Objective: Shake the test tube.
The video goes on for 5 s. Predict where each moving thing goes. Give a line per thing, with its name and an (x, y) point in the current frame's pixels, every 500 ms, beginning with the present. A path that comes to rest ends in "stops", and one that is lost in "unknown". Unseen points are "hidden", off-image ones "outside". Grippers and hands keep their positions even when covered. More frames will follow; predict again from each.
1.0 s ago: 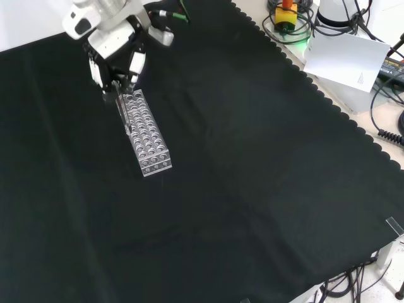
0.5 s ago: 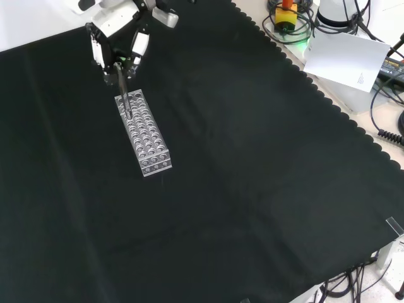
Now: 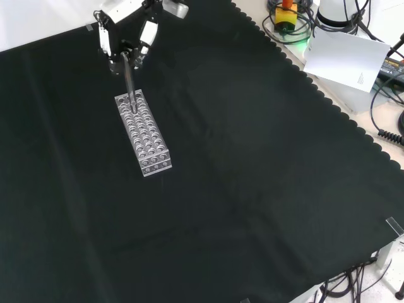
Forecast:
clear glass test tube: (129, 83) (139, 91) (127, 74) (113, 46) (100, 15) (103, 35) (110, 69) (116, 91) (122, 98) (107, 69) (96, 33)
robot's hand: (127, 66) (137, 72) (126, 60) (106, 26) outside (96, 11) (102, 44) (118, 80) (119, 80) (103, 52) (90, 14)

